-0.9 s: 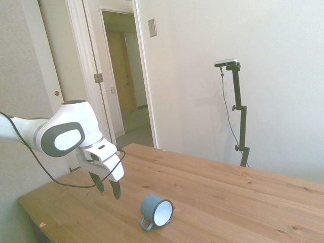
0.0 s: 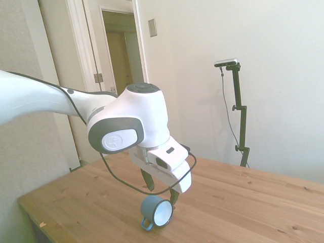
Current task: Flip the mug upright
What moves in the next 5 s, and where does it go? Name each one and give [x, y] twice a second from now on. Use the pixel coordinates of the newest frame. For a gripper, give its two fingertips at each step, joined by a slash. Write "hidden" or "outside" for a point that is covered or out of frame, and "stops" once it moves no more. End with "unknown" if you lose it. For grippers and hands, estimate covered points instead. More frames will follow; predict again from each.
blue enamel mug: [156, 212] [156, 212] [156, 212] [156, 212] [156, 212] [156, 212] [156, 212] [156, 212] [157, 210] [160, 205] [162, 202]
gripper: [159, 197]/[141, 185] [176, 203]/[157, 188] [169, 210]/[151, 193] [165, 211]/[149, 192] [161, 212]/[146, 192] [157, 208]/[143, 189] [154, 209]/[141, 190] [155, 209]/[145, 194] [151, 204]/[148, 199] [152, 198]/[152, 198] [148, 180]/[148, 180]

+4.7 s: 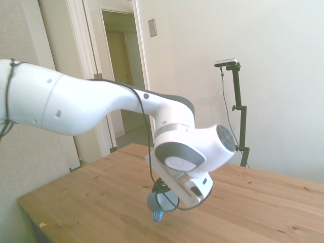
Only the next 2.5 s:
blue enamel mug: [163, 202] [161, 202] [160, 202] [164, 213] [165, 213] [166, 215]
gripper: [154, 191]/[154, 191] [143, 178]/[143, 178] [152, 196]/[152, 196] [156, 206]/[156, 206] [157, 206]/[157, 206] [160, 203]/[155, 200]

